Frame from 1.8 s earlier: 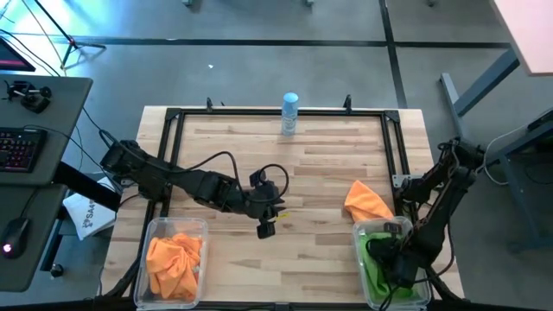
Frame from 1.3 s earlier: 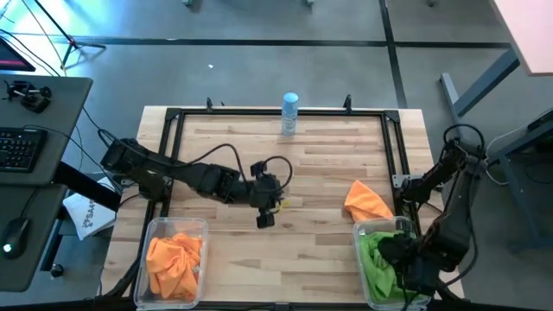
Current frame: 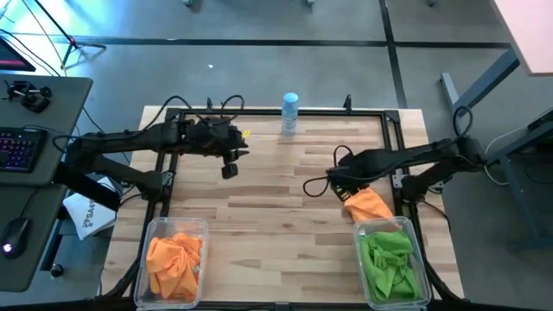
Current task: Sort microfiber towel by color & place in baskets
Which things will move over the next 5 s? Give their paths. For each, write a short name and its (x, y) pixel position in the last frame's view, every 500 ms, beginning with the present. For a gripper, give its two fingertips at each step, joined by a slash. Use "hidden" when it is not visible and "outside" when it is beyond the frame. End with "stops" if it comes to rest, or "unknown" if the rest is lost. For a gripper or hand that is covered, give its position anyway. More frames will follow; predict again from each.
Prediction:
orange microfiber towel: (367, 204) (367, 204) (367, 205) (362, 204) (348, 187) (314, 147) (300, 152) (285, 157) (276, 159) stops
robot's left gripper: (248, 148)/(249, 152) (246, 146)/(246, 151) (246, 147)/(247, 152) (247, 146)/(248, 151) (243, 150)/(243, 154) (239, 150)/(240, 154) (240, 141)/(241, 146) (259, 155)/(259, 160) (269, 149)/(269, 161) (276, 145)/(276, 157) (275, 153)/(275, 153)
robot's right gripper: (352, 184)/(359, 179) (358, 192)/(366, 188) (355, 194)/(362, 192) (354, 194)/(355, 194) (332, 169)/(333, 169) (313, 136)/(313, 136) (291, 135)/(291, 135) (278, 147)/(278, 147) (278, 145)/(278, 145) (273, 148)/(273, 148) (276, 150)/(279, 146)

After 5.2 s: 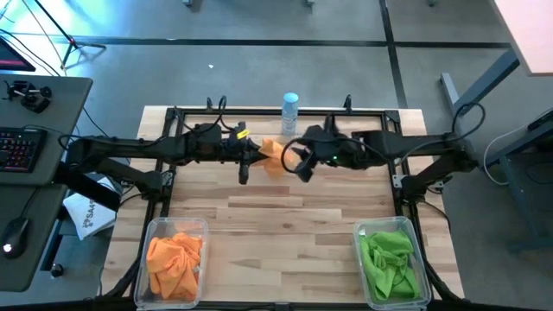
orange microfiber towel: (276, 157) (257, 168) (231, 191) (206, 216) (195, 234) (186, 263) (164, 271) (169, 272) (174, 271) stops
robot's left gripper: (272, 153)/(272, 153) (252, 160)/(252, 160) (229, 186)/(229, 186) (196, 216)/(196, 216) (178, 247)/(178, 247) (158, 270)/(158, 270) (121, 273)/(121, 273) (177, 255)/(177, 255) (185, 257)/(185, 257) (191, 253)/(190, 255) (183, 263)/(182, 271)
robot's right gripper: (291, 149)/(295, 143) (320, 171)/(320, 170) (335, 190)/(335, 190) (331, 188)/(331, 188) (333, 183)/(333, 183) (341, 180)/(341, 180) (342, 179)/(342, 179) (342, 180)/(342, 180) (342, 179)/(342, 179) (343, 174)/(343, 174) (343, 173)/(343, 173)

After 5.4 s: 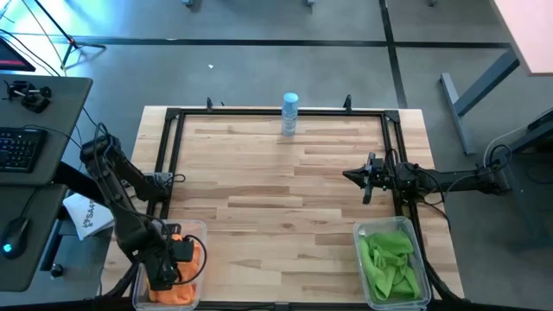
robot's left gripper: (178, 260)/(177, 268) (163, 260)/(162, 268) (173, 242)/(172, 250) (213, 200)/(213, 201) (224, 197)/(224, 197) (228, 194)/(228, 194) (235, 182)/(235, 182) (222, 171)/(222, 171) (216, 174)/(216, 174) stops

